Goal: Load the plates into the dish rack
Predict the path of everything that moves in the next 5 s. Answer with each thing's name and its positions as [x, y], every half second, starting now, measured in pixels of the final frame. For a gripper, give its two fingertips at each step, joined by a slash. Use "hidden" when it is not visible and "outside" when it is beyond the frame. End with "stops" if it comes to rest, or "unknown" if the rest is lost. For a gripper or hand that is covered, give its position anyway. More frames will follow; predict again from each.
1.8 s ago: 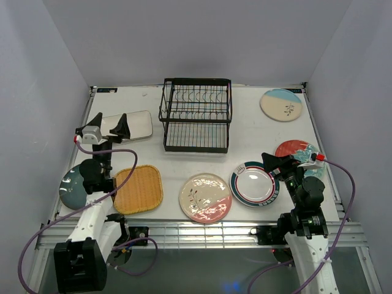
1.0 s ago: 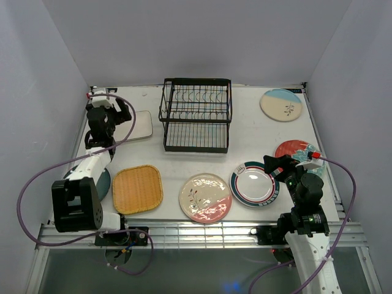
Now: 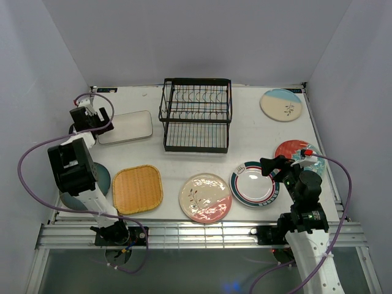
white rectangular plate: [124, 127] [124, 127] [127, 125] [131, 121] [134, 110] stops
robot's left gripper: [94, 129]/[111, 124] [99, 134]/[113, 128] [103, 132]/[111, 128] [107, 119]/[110, 117] [110, 110]/[113, 109] [102, 119]/[117, 114] [99, 123]/[114, 115] [101, 134]/[111, 119] [114, 137]/[118, 121] [123, 136]/[127, 120] [127, 135]/[128, 122]

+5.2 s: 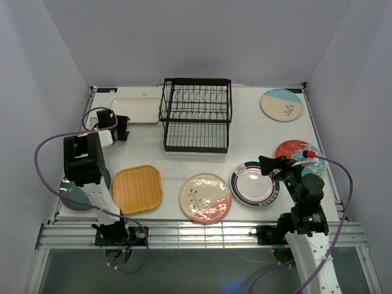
white rectangular plate: [134, 111] [134, 111] [134, 111] [136, 111] [135, 111] [132, 111] [126, 113] [119, 111] [111, 95] [99, 80] [92, 72]
robot's left gripper: [127, 132]/[128, 119] [129, 126]/[129, 115] [131, 124]/[132, 115] [132, 122]/[132, 120] [127, 121]/[127, 120] [116, 118]/[117, 117] [109, 116]/[110, 115] [105, 111]/[106, 111] [95, 94]/[97, 93] [81, 80]/[83, 79] [70, 70]/[72, 70]

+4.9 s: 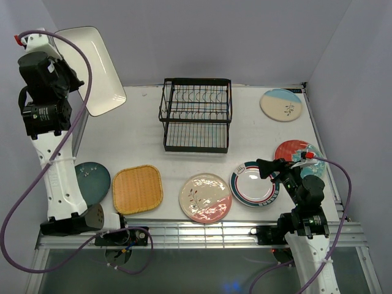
white rectangular plate: [91, 72] [99, 72] [108, 72] [125, 75] [156, 74] [173, 65] [171, 62] [169, 64] [163, 66] [159, 67] [155, 68]
robot's left gripper: [71, 72]/[73, 71] [79, 72]/[80, 71] [87, 72]/[89, 72] [104, 73]/[105, 72] [138, 71]/[140, 71] [154, 58]/[156, 58] [151, 56]/[153, 56] [150, 58]/[152, 58] [145, 61]/[147, 61] [140, 62]/[142, 62] [137, 64]/[139, 64]
robot's right gripper: [258, 159]/[273, 160] [254, 160]/[269, 159] [252, 159]/[266, 155] [249, 157]/[263, 152] [249, 149]/[263, 144] [251, 140]/[266, 134] [217, 144]/[232, 134] [168, 156]/[190, 140] [158, 135]/[182, 122] [148, 111]/[172, 100] [135, 118]/[155, 106]

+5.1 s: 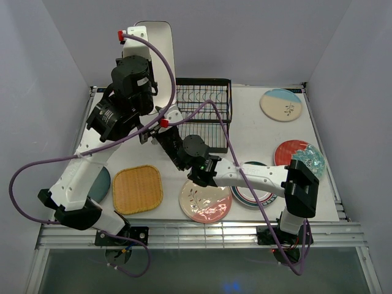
white rectangular plate: [155, 68] [154, 69] [153, 70] [150, 70] [151, 70] [167, 73] [191, 74] [206, 73] [207, 73] [205, 80] [205, 79]
robot's left gripper: [137, 64]/[139, 64] [136, 66]/[138, 65] [135, 68]/[137, 68] [131, 70]/[134, 70] [130, 70]/[132, 69] [142, 71]/[144, 70] [171, 72]/[174, 71] [186, 70]/[190, 69] [186, 68]/[193, 68] [176, 48]/[192, 48] [166, 48]/[185, 47]
robot's right gripper: [135, 117]/[155, 106] [134, 109]/[154, 98] [129, 105]/[147, 96] [133, 98]/[144, 93] [136, 96]/[143, 93] [148, 96]/[154, 94] [176, 97]/[181, 95] [190, 94]/[195, 92] [192, 92]/[197, 91] [195, 96]/[196, 96] [202, 92]/[203, 92]

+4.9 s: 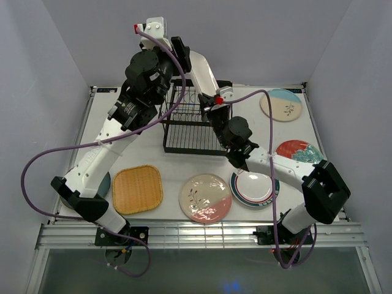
white rectangular plate: [204, 80] [212, 74] [216, 72] [220, 73] [222, 73] [223, 73] stops
robot's left gripper: [169, 48]/[187, 47] [158, 51]/[176, 49] [162, 68]/[178, 66] [161, 83]/[175, 82] [149, 85]/[162, 83] [135, 93]/[146, 90] [143, 98]/[152, 95] [145, 98]/[154, 95] [152, 92]/[161, 90] [180, 55]/[192, 57] [206, 62]/[224, 66]
robot's right gripper: [200, 93]/[201, 92] [215, 87]/[216, 87] [222, 82]/[223, 82] [227, 81]/[227, 81] [231, 83]/[232, 83] [238, 91]/[239, 91] [239, 91]/[239, 91] [236, 85]/[236, 85] stops

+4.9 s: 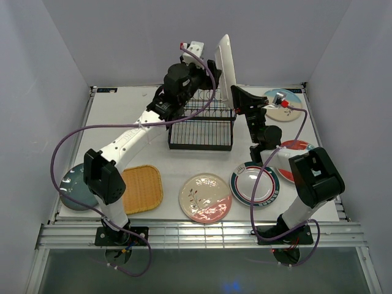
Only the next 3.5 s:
robot's left gripper: [204, 66]/[221, 70] [206, 43]/[229, 48] [220, 49]/[244, 56] [220, 57]/[240, 62] [222, 58]/[232, 60] [225, 58]/[232, 59] [231, 59]/[231, 59] [222, 53]/[237, 56]

